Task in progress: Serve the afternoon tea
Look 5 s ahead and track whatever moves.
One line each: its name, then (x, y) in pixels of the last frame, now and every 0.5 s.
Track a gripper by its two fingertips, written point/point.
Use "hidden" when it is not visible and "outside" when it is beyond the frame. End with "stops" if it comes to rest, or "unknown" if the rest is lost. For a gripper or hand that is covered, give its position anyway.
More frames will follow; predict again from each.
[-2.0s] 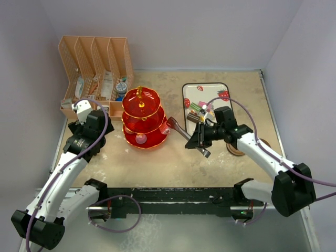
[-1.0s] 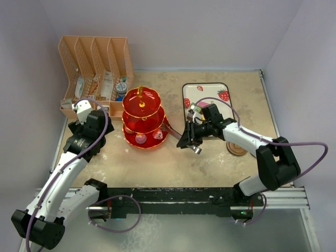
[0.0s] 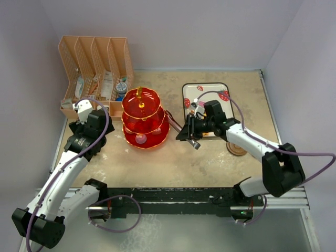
metal serving tongs: (182, 130) (196, 122) (213, 114) (214, 118) (211, 119) (208, 118) (204, 117) (202, 117) (203, 118) (204, 119) (207, 118)
robot's right gripper: (176, 138)/(179, 139) (187, 134)/(191, 134) (209, 122)/(213, 123) (210, 127)/(214, 127) (207, 128)/(210, 129) (211, 125)/(214, 126) (209, 118)/(212, 118) (200, 126)/(202, 125) (202, 127)/(205, 127) stops

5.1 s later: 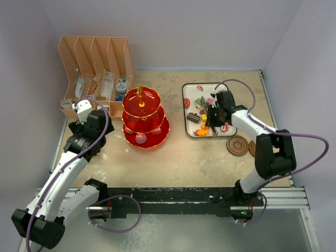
metal serving tongs: (209, 117) (214, 112) (215, 111) (218, 102) (219, 97) (214, 109) (213, 109) stops
robot's right gripper: (206, 125)/(208, 125) (210, 121)/(212, 122) (210, 120)/(212, 121) (212, 113)/(215, 113) (216, 107)/(221, 108) (211, 119)/(216, 119) stops

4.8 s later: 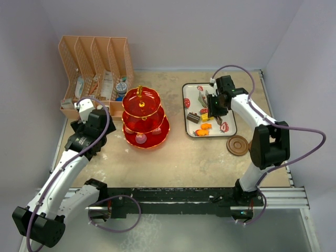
metal serving tongs: (211, 108) (212, 110) (206, 108) (200, 107) (189, 114) (178, 121) (172, 124) (169, 124) (168, 124) (174, 121) (183, 117)
green layered cake slice: (203, 101) (205, 101) (195, 94) (184, 91) (172, 99) (160, 108) hidden hidden hidden hidden hidden
robot's right gripper: (209, 117)/(215, 116) (211, 119)/(215, 119) (210, 111)/(214, 111) (195, 118)/(198, 117) (180, 128)/(182, 127) (175, 130)/(178, 129) (169, 131)/(172, 130) (164, 129)/(167, 128) (162, 130)/(167, 128) (166, 127)/(171, 125) (180, 128)/(185, 126)

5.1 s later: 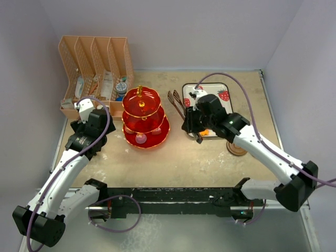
metal serving tongs: (185, 116) (194, 120) (204, 124) (204, 130) (205, 135) (204, 130) (202, 125) (203, 129) (204, 135) (203, 137) (203, 140)
robot's right gripper: (183, 127)/(188, 126) (207, 133)/(211, 133) (201, 133)/(204, 133) (202, 135)/(205, 135) (203, 145)/(206, 144) (203, 141)/(205, 141) (200, 132)/(203, 132) (202, 139)/(205, 138) (203, 144)/(205, 144) (200, 148)/(203, 147) (201, 151)/(203, 151)

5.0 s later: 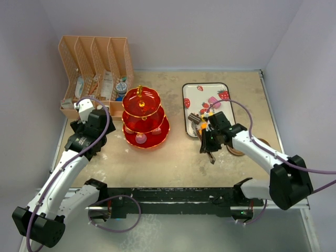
metal serving tongs: (203, 140) (210, 126) (212, 127) (213, 131) (211, 133) (210, 134) (210, 133) (210, 130) (207, 122) (197, 122) (188, 127)
chocolate layered cake slice: (194, 118) (195, 118) (195, 119) (195, 120) (195, 120) (195, 120) (195, 118) (195, 113) (191, 101) (176, 100) (167, 107)
robot's right gripper: (201, 151)/(203, 151) (210, 130)/(214, 130) (205, 142)/(210, 143) (209, 140)/(213, 142) (206, 142)/(210, 144) (205, 143)/(209, 145) (204, 143)/(206, 144) (207, 140)/(208, 141) (198, 133)/(200, 133) (194, 137)/(195, 136) (185, 143)/(186, 142)

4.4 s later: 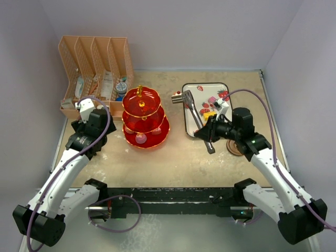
metal serving tongs: (198, 121) (190, 126) (181, 131) (176, 130) (177, 131) (178, 133) (178, 134) (181, 134) (195, 127) (209, 121) (215, 122)
chocolate layered cake slice: (178, 98) (169, 105) (160, 112) (155, 112) (155, 114) (155, 116) stops
robot's left gripper: (88, 132)/(107, 124) (88, 132)/(107, 124) (88, 132)/(107, 124) (88, 133)/(107, 124) (88, 133)/(107, 124) (88, 133)/(107, 124) (88, 133)/(107, 124) (88, 133)/(107, 124) (88, 133)/(107, 124) (94, 131)/(114, 124) (111, 129)/(128, 122)
robot's right gripper: (195, 134)/(196, 133) (186, 143)/(187, 142) (179, 143)/(181, 143) (175, 142)/(176, 141) (175, 143)/(177, 142) (176, 143)/(178, 142) (179, 147)/(182, 144) (181, 146)/(185, 143) (185, 142)/(189, 140) (207, 130)/(210, 130) (210, 132)/(213, 132)

